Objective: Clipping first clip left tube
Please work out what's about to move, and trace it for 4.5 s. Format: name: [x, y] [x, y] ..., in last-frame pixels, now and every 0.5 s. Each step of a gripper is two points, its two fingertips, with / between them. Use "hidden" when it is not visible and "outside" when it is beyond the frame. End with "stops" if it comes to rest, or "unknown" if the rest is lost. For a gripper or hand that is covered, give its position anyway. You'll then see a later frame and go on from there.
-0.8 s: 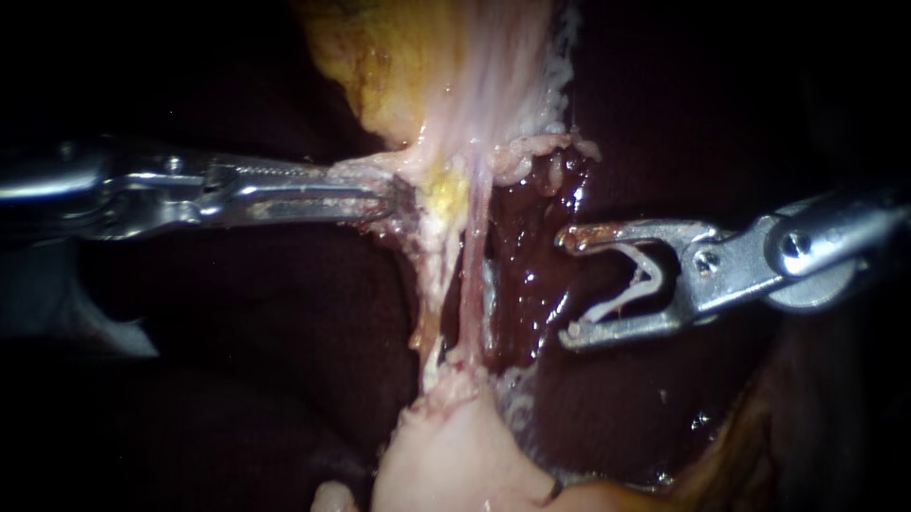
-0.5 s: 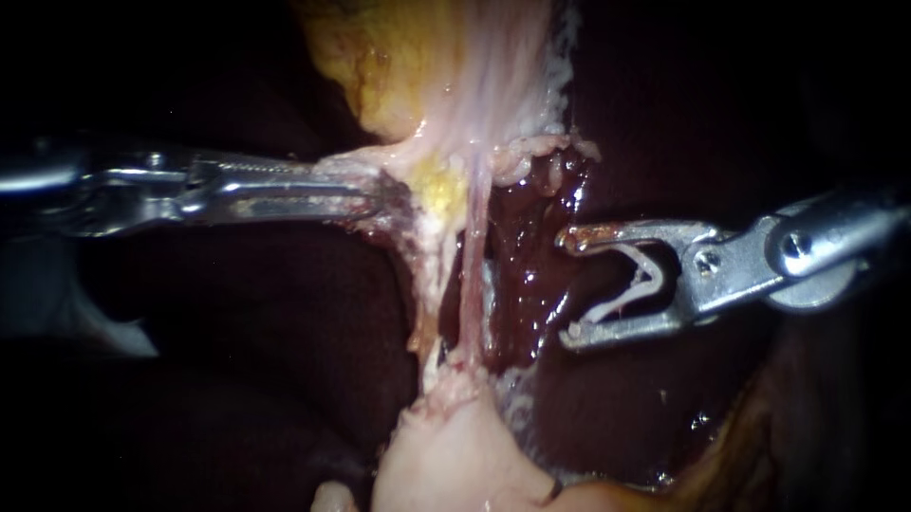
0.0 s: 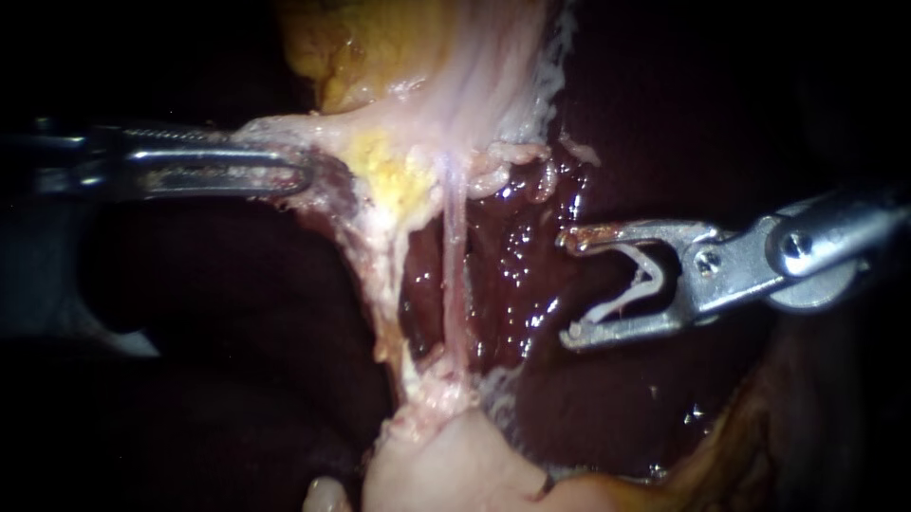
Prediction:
white surgical clip: [625, 283] [587, 311] [537, 323] [487, 334] [442, 356] [397, 373] [372, 378] [362, 419] [355, 426] [350, 422]
left gripper: [310, 164]/[307, 186] [310, 164]/[307, 186] [310, 164]/[307, 187] [310, 165]/[307, 188] [310, 166]/[307, 188] [310, 166]/[307, 188] [310, 166]/[307, 188] [305, 165]/[302, 187] [298, 161]/[295, 183] [293, 156]/[290, 179]
right gripper: [562, 239]/[564, 338] [518, 267]/[520, 370] [477, 285]/[473, 377] [435, 302]/[427, 385] [401, 326]/[383, 409] [348, 340]/[339, 425] [315, 345]/[313, 428] [304, 389]/[306, 471] [297, 398]/[296, 474] [293, 397]/[288, 465]

